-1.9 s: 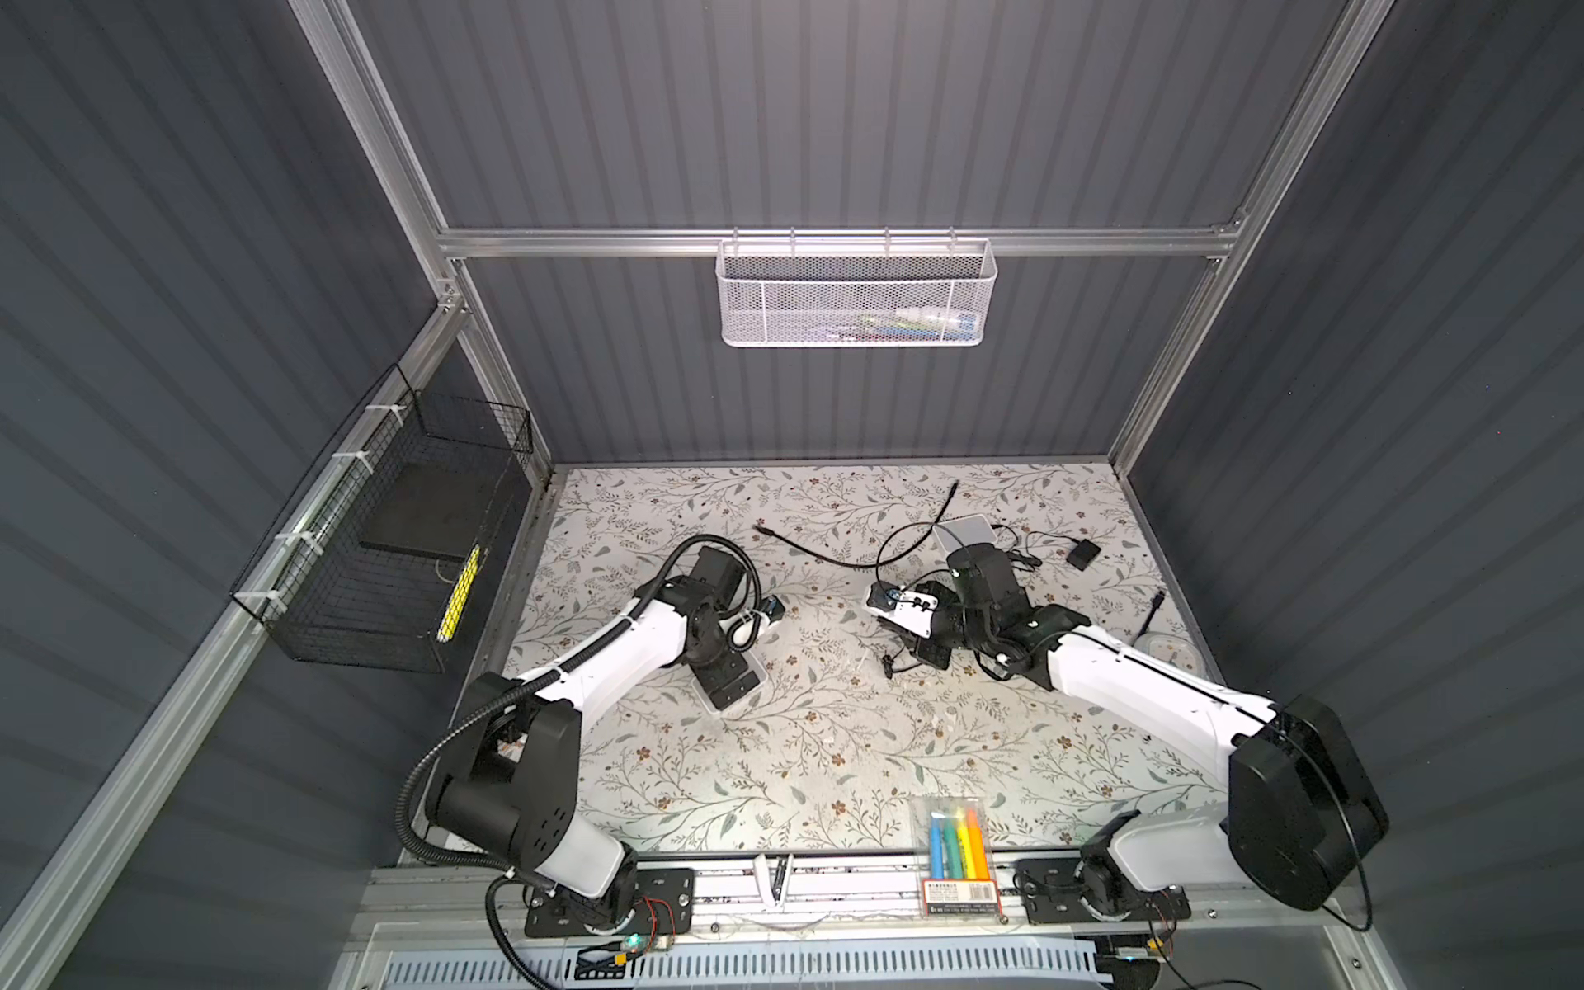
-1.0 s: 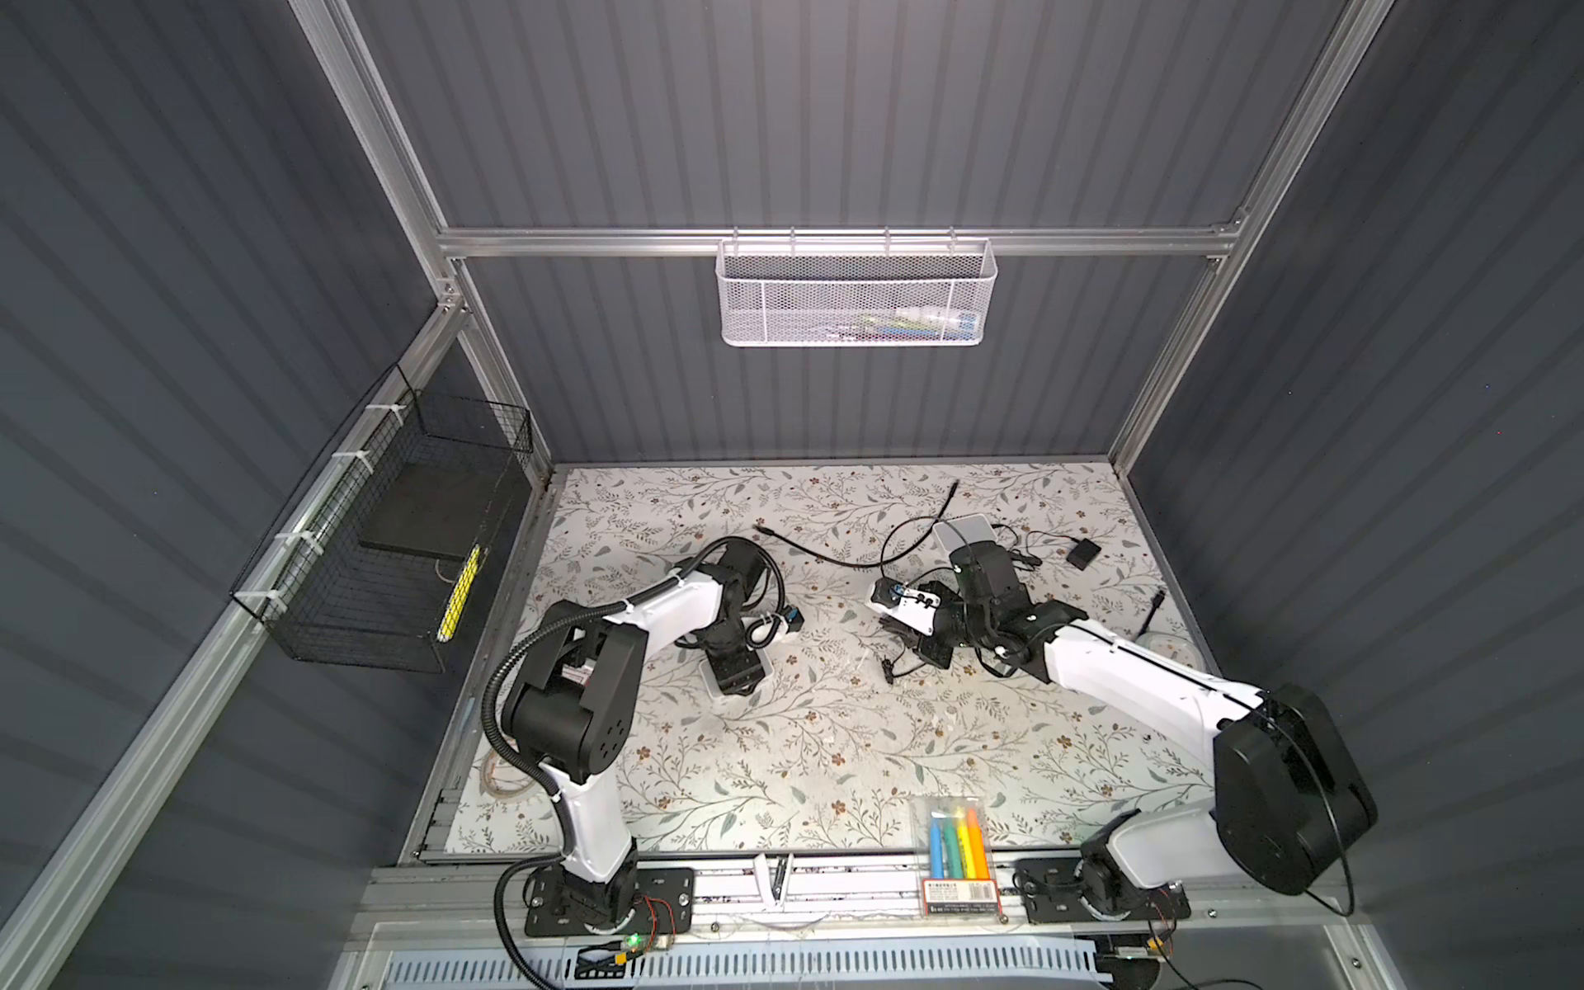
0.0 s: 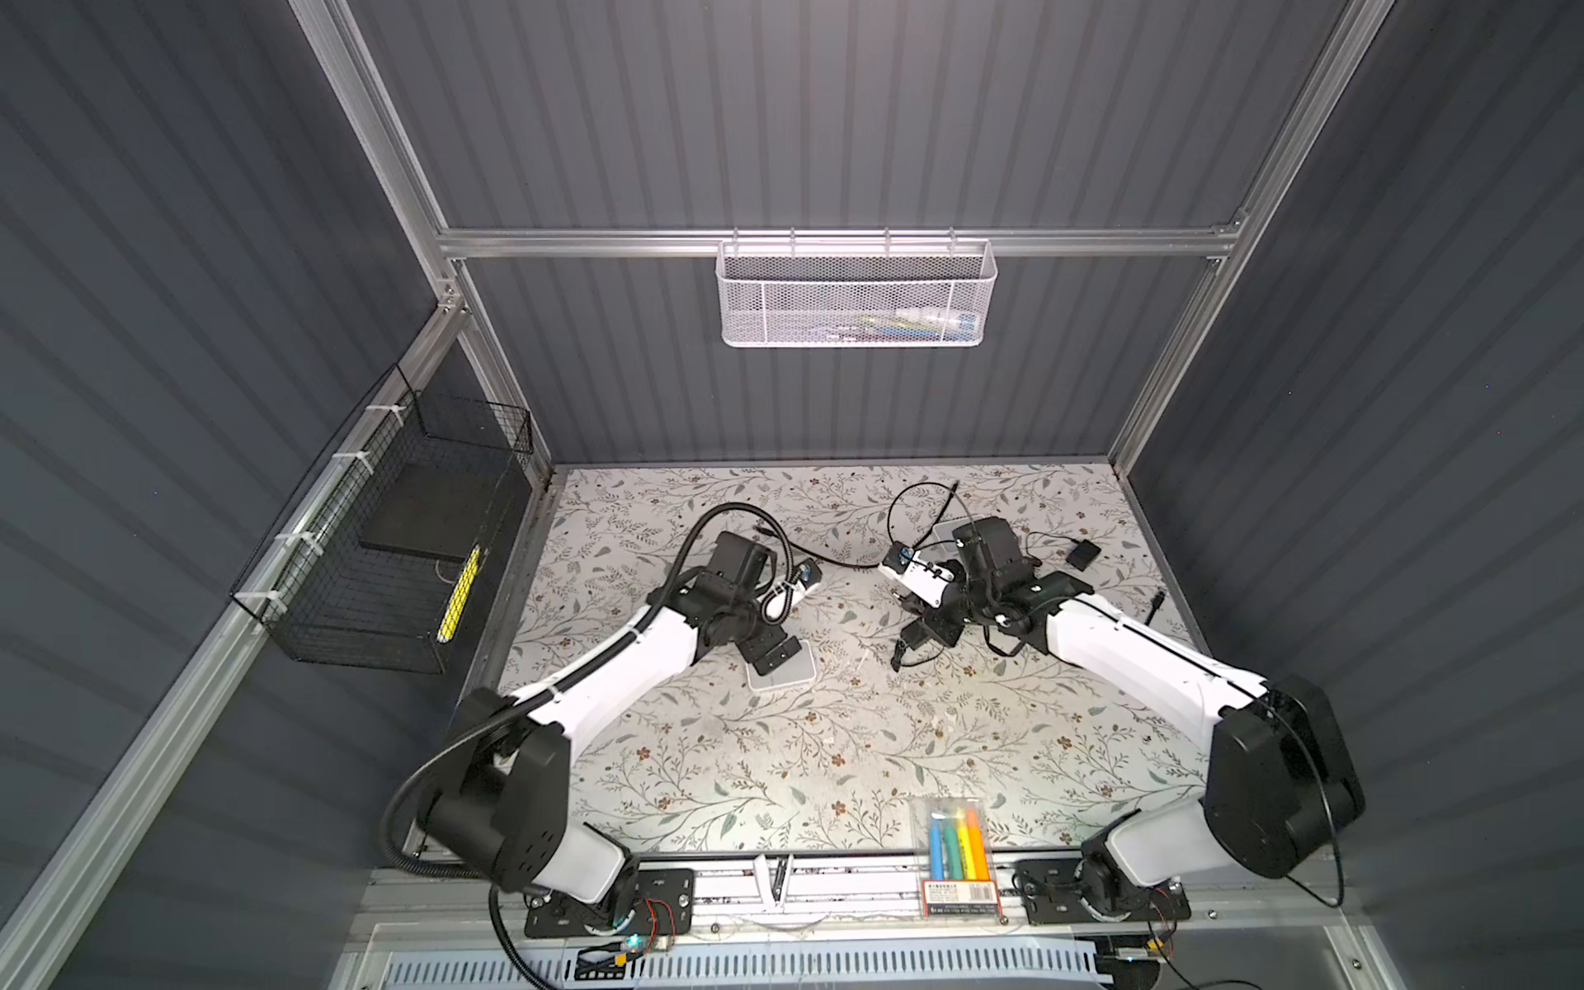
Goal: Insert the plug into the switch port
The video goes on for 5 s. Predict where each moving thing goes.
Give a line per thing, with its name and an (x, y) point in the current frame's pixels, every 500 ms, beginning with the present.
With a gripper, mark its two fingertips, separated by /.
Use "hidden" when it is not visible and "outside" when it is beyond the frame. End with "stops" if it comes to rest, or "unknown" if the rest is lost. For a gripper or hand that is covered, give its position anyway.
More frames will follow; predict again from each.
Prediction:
robot's left gripper: (761, 591)/(794, 642) (728, 615)/(765, 627) (741, 683)/(765, 681) (761, 694)/(779, 690) (765, 700)/(782, 696) (771, 693)/(786, 690) (778, 683)/(791, 681) (747, 634)/(763, 632) (743, 639)/(753, 637) (758, 632)/(766, 630) (762, 638)/(769, 637)
robot's right gripper: (907, 605)/(908, 603) (895, 603)/(896, 601) (898, 609)/(899, 607) (847, 605)/(848, 603) (808, 620)/(809, 619) (795, 629)/(795, 627) (800, 637)/(801, 635) (841, 644)/(842, 642) (845, 667)/(845, 665) (831, 677)/(832, 675) (827, 675)/(828, 673)

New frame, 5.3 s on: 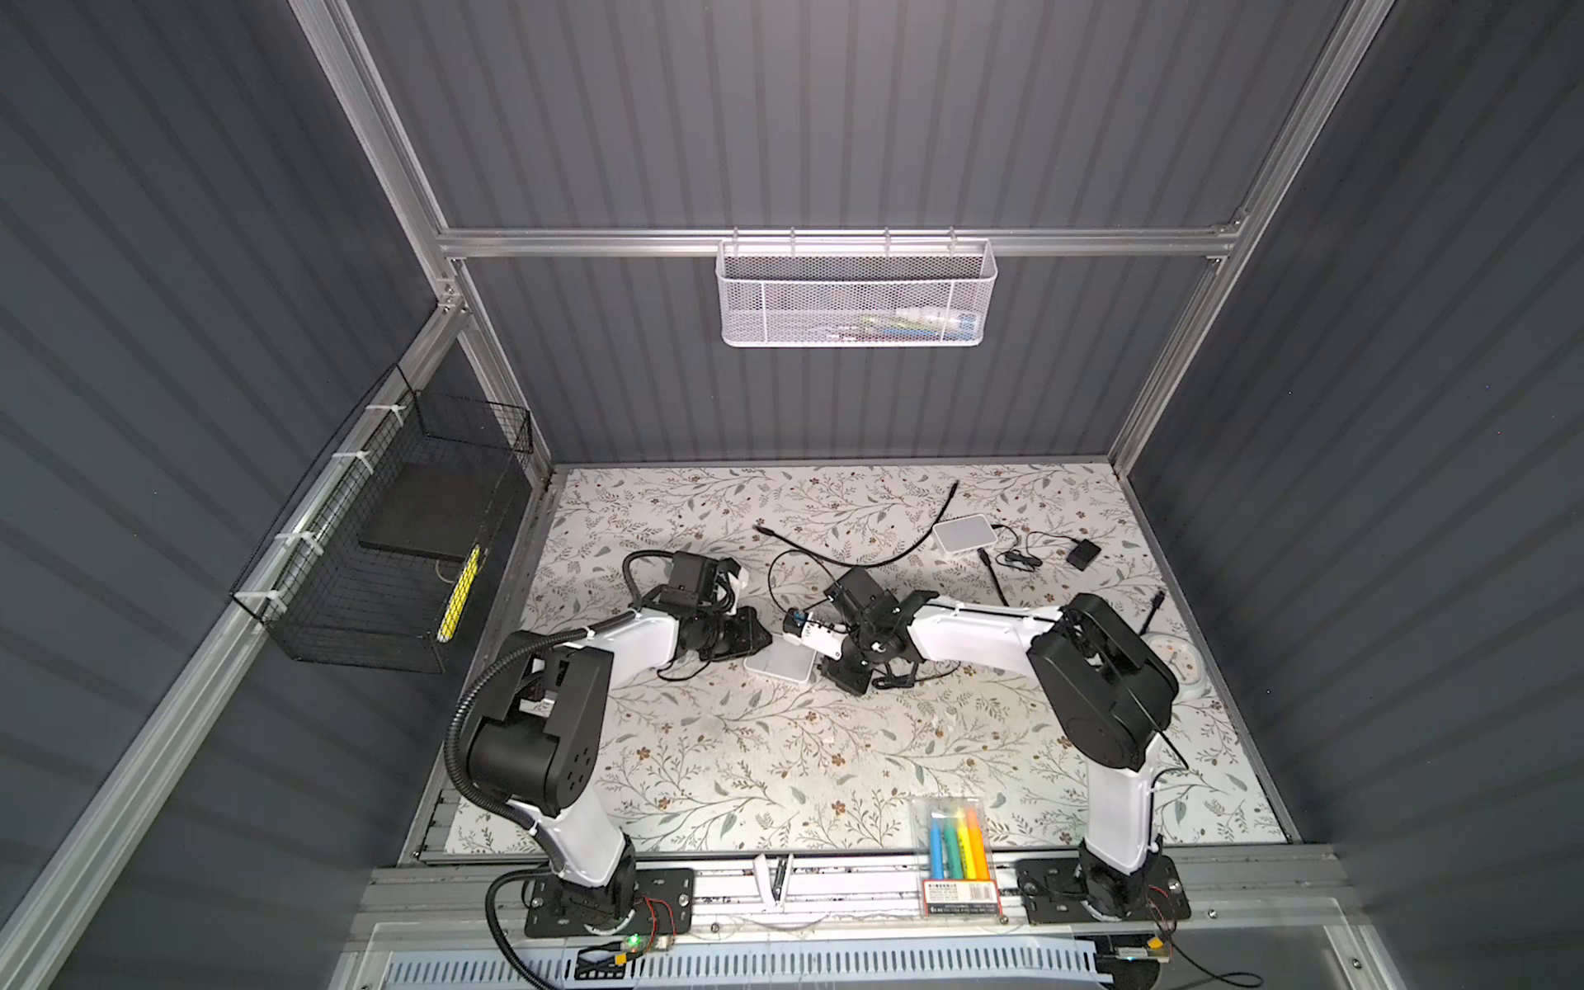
robot's left gripper: (765, 637)/(772, 636) (772, 636)/(776, 636) (778, 635)/(782, 635) (769, 631)/(782, 630) (728, 628)/(755, 627) (737, 640)/(760, 638) (749, 631)/(770, 630) (760, 622)/(781, 623) stops

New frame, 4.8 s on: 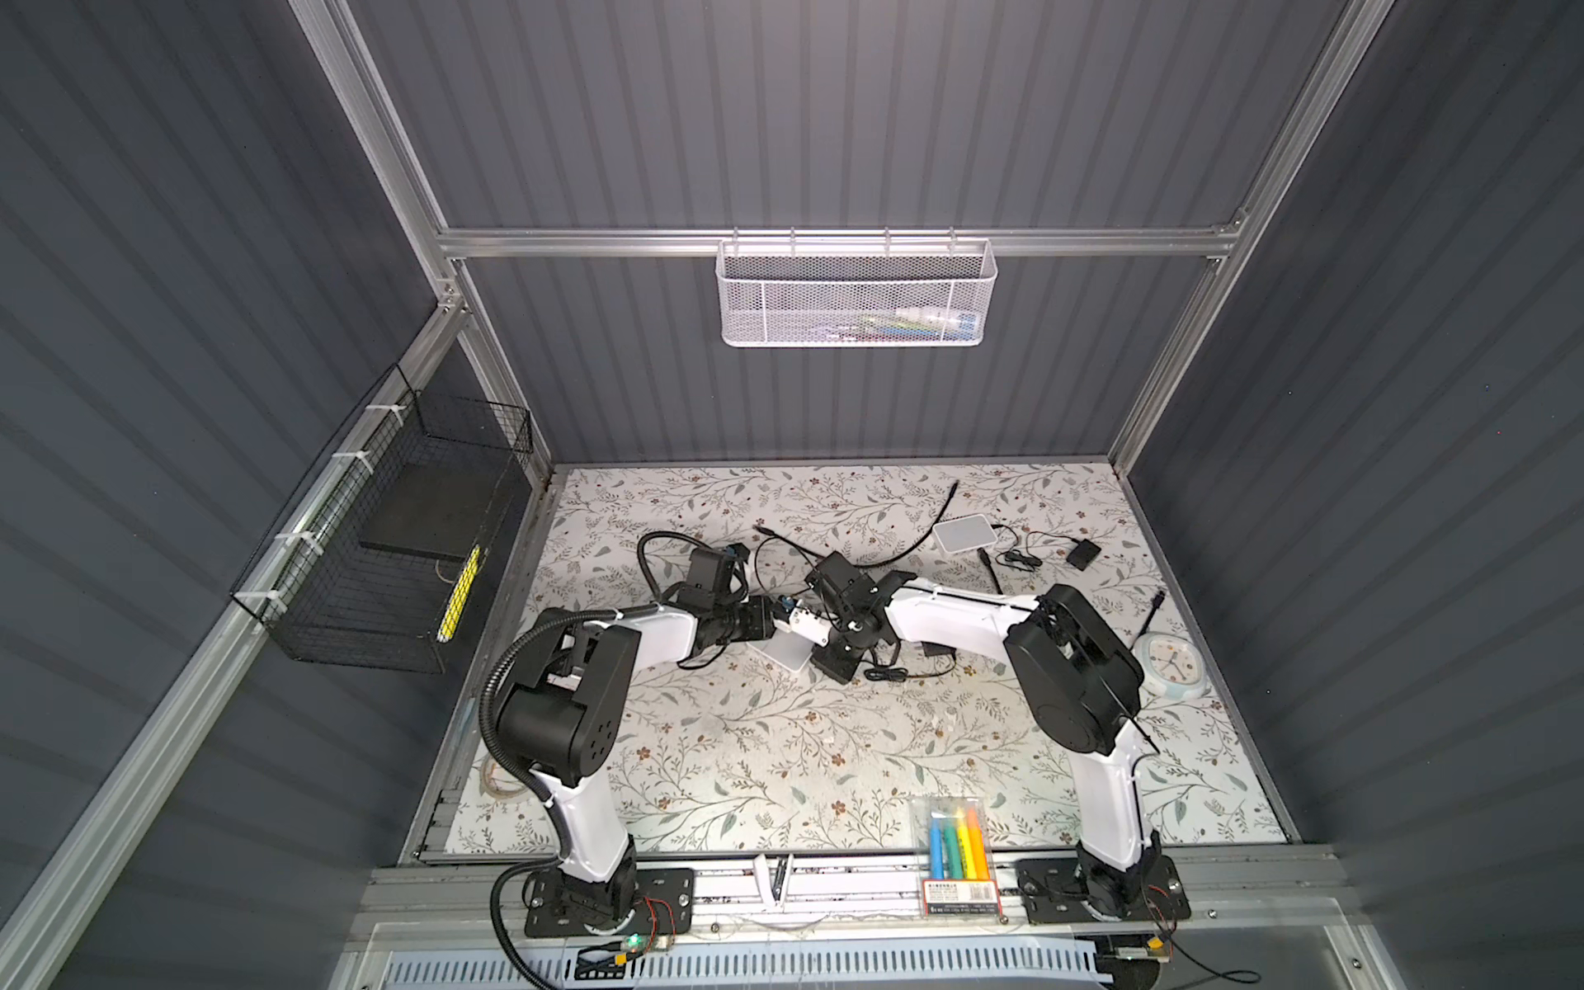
robot's right gripper: (819, 666)/(820, 664) (821, 665)/(822, 663) (823, 664)/(824, 662) (825, 662)/(826, 660) (829, 659)/(830, 658) (831, 659)/(832, 657) (833, 659)/(834, 657) (833, 659)/(834, 657) (833, 659)/(834, 657) (828, 658)/(834, 650) (831, 637)/(840, 625)

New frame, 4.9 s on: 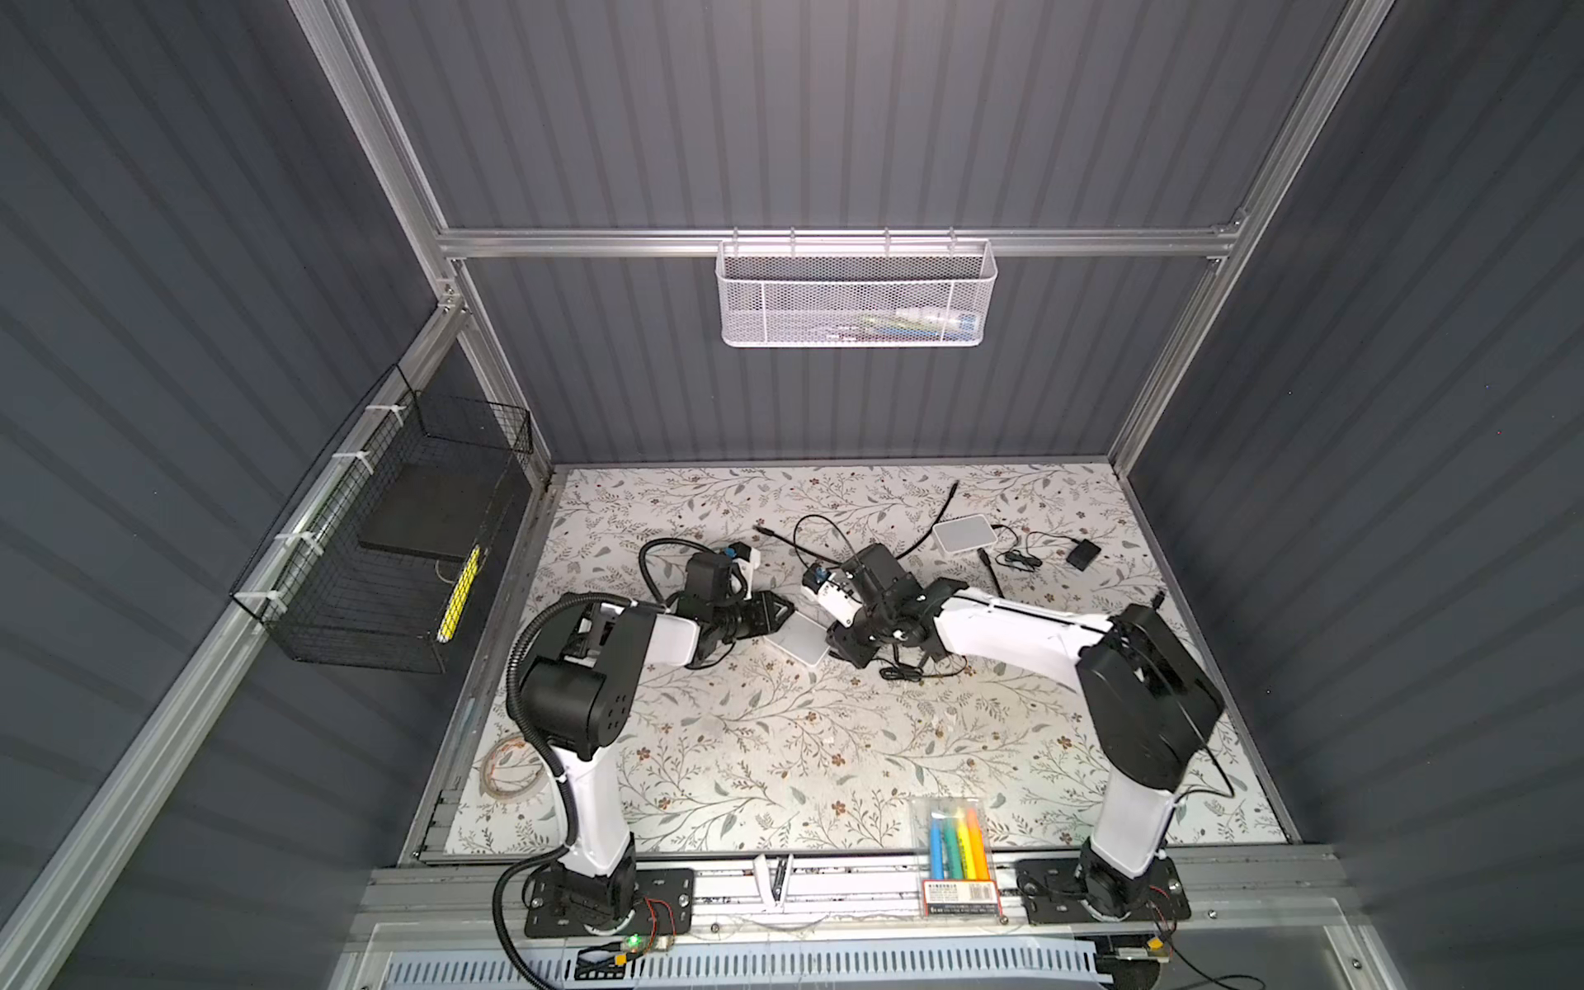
robot's right gripper: (830, 642)/(840, 630) (836, 660)/(843, 650) (841, 660)/(848, 651) (847, 668)/(854, 659) (859, 667)/(866, 658) (857, 670)/(861, 664) stops

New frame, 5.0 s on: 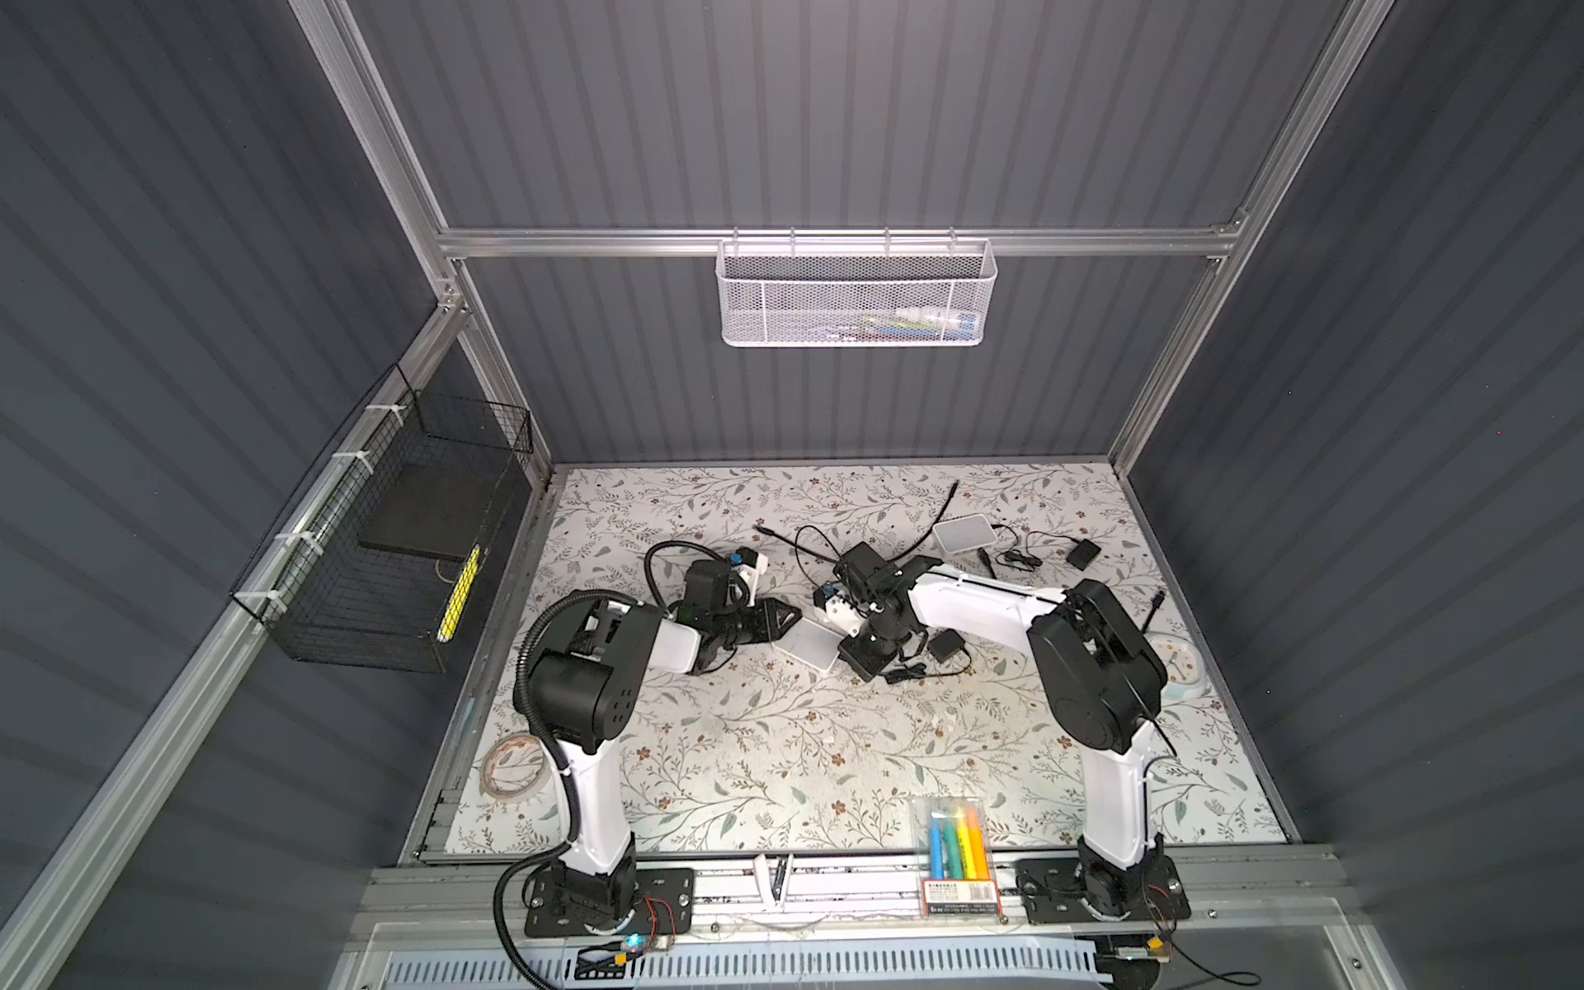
robot's left gripper: (794, 616)/(803, 615) (794, 613)/(803, 613) (780, 611)/(791, 610) (774, 617)/(786, 616) (732, 615)/(750, 612) (765, 631)/(780, 629) (763, 632)/(778, 629) (739, 630)/(761, 625) (686, 590)/(716, 584) (660, 597)/(693, 590) (662, 602)/(694, 594)
robot's right gripper: (854, 668)/(854, 668) (853, 665)/(853, 665) (848, 657)/(848, 657) (837, 650)/(844, 642) (836, 628)/(844, 623) (822, 678)/(833, 673) (812, 669)/(824, 666) (809, 638)/(821, 634) (850, 555)/(866, 545) (843, 566)/(856, 552) (836, 573)/(848, 558)

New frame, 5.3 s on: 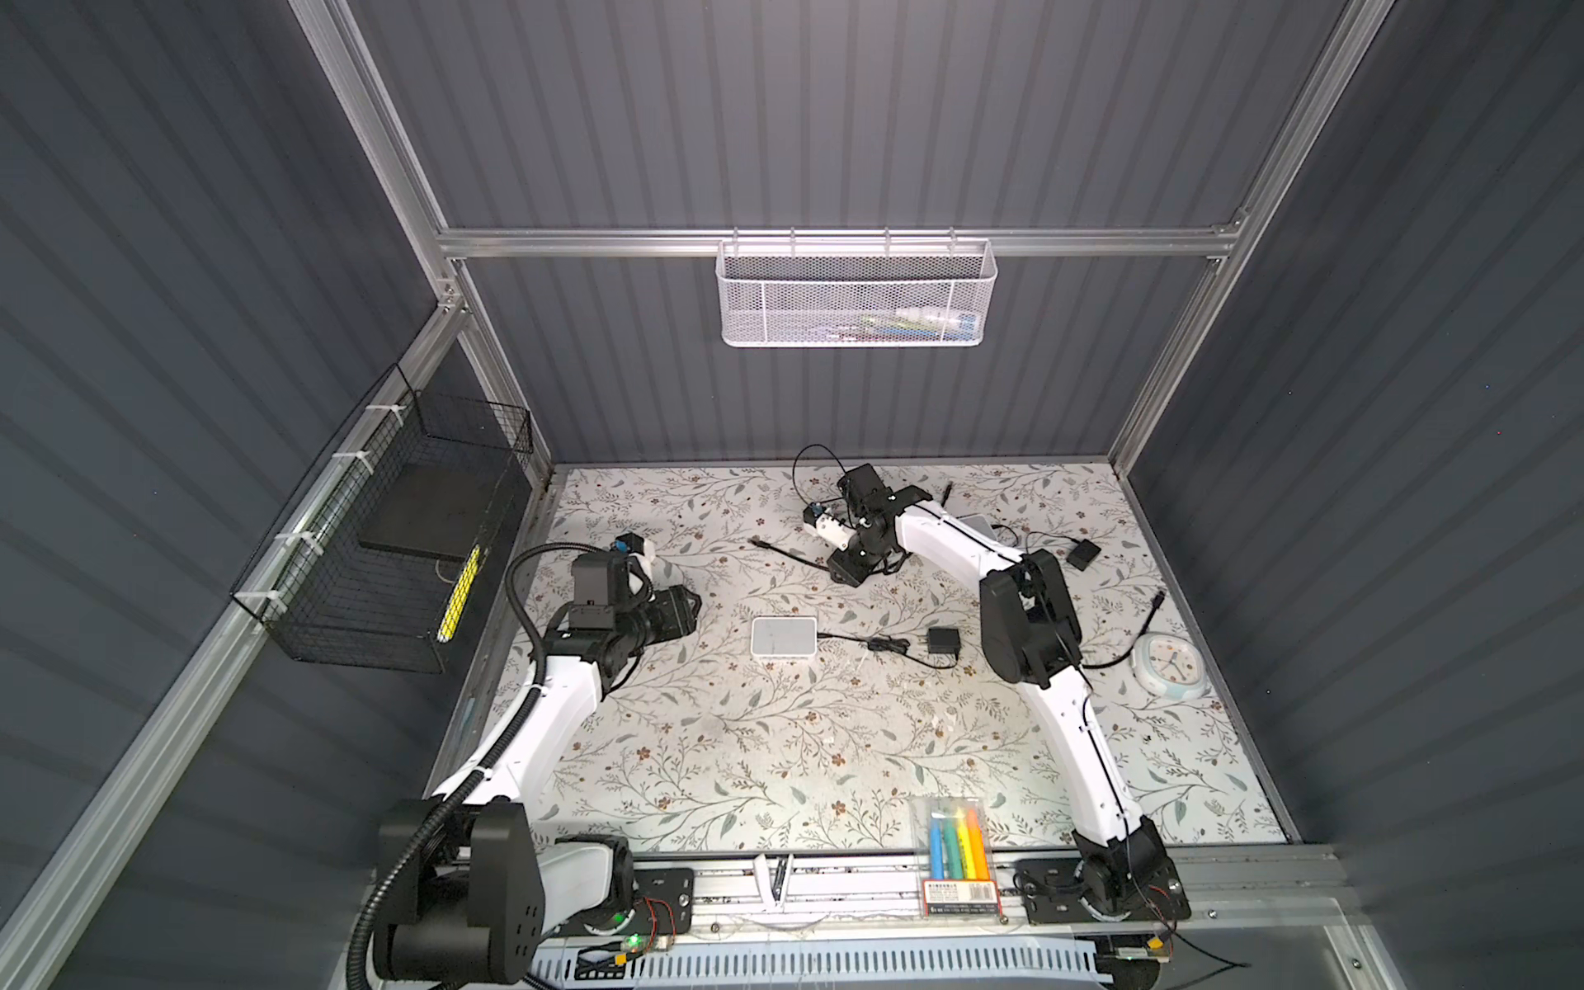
black ethernet cable: (869, 564) (871, 569) (866, 565) (859, 559) (870, 608) (863, 618) (857, 627) (854, 632) stops
robot's left gripper: (665, 605)/(696, 597) (668, 609)/(699, 602) (668, 608)/(699, 600) (680, 591)/(709, 581) (706, 590)/(725, 578) (725, 581)/(739, 570) (729, 576)/(739, 568) (731, 570)/(737, 565) (732, 567)/(735, 565) (732, 568)/(738, 563) (725, 579)/(739, 567)
robot's right gripper: (833, 580)/(845, 566) (834, 577)/(835, 575) (831, 567)/(832, 567) (825, 560)/(825, 560) (850, 608)/(851, 607) (837, 623)/(837, 622) stops

